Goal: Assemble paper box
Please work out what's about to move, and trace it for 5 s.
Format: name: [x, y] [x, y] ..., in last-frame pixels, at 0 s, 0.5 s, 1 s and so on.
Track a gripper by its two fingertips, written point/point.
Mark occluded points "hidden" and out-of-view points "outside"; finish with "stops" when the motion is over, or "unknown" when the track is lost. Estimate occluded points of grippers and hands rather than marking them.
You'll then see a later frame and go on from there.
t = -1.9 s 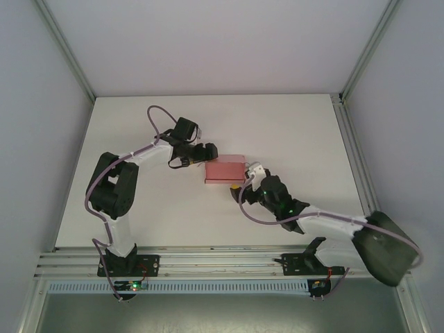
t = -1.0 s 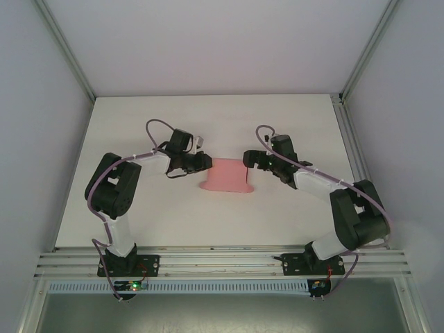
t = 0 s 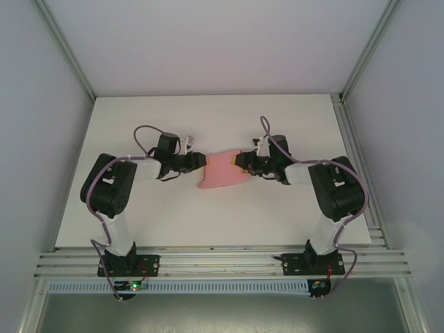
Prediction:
pink paper box: [224, 169] [230, 151] [232, 147] [231, 148] [227, 152] [221, 160] [215, 169] [212, 172] stops
robot's left gripper: [205, 162]/[209, 160] [214, 134]/[231, 157] [220, 143]/[227, 164] [221, 146]/[224, 156] [212, 153]/[214, 163] [208, 168]/[210, 178] [207, 168]/[210, 178] [207, 167]/[211, 175] [207, 165]/[212, 175] [208, 155]/[219, 174] [179, 153]/[199, 163]
robot's right gripper: [231, 162]/[235, 164] [240, 142]/[244, 147] [239, 143]/[242, 151] [240, 134]/[246, 156] [273, 124]/[292, 124] [237, 156]/[246, 151] [230, 158]/[233, 155] [229, 154]/[229, 154] [230, 157]/[230, 157] stops

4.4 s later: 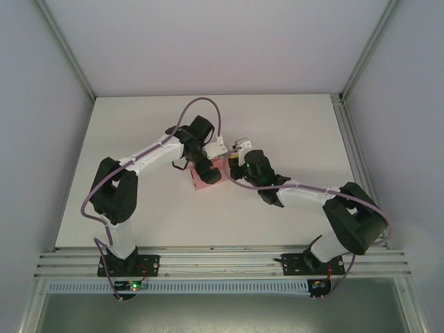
robot's left gripper: [209, 159]/[219, 177] [184, 148]/[205, 161] [181, 164]/[192, 169] [187, 167]/[188, 167] [190, 163]/[190, 163] [192, 161]/[192, 161] [191, 162]/[191, 162] [193, 167]/[194, 167] [192, 172]/[208, 172] [178, 165]/[197, 153] [187, 171]/[197, 159]

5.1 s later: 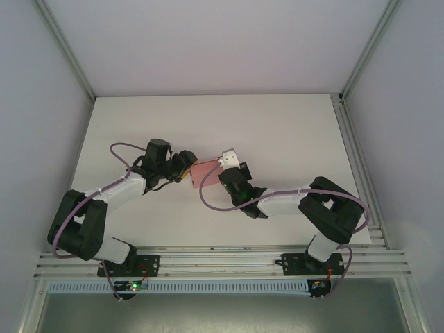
pink paper box: [209, 173] [212, 173] [214, 177] [217, 180] [219, 180] [221, 180] [223, 180] [223, 180] hidden [223, 166] [223, 166]
robot's left gripper: [190, 169]/[197, 159] [195, 162]/[199, 158] [198, 165]/[203, 163] [201, 166]/[204, 164] [204, 166]/[207, 165] [203, 164]/[212, 161] [187, 153]/[209, 149] [135, 166]/[158, 155] [130, 167]/[153, 155] [132, 166]/[155, 155] [125, 155]/[149, 147]
robot's right gripper: [230, 161]/[230, 161] [230, 166]/[238, 163] [222, 174]/[239, 166] [230, 169]/[244, 166] [232, 172]/[237, 170] [225, 166]/[239, 162] [219, 166]/[237, 153] [217, 184]/[225, 168] [221, 160]/[222, 150] [223, 192]/[222, 168] [282, 140]/[308, 136]

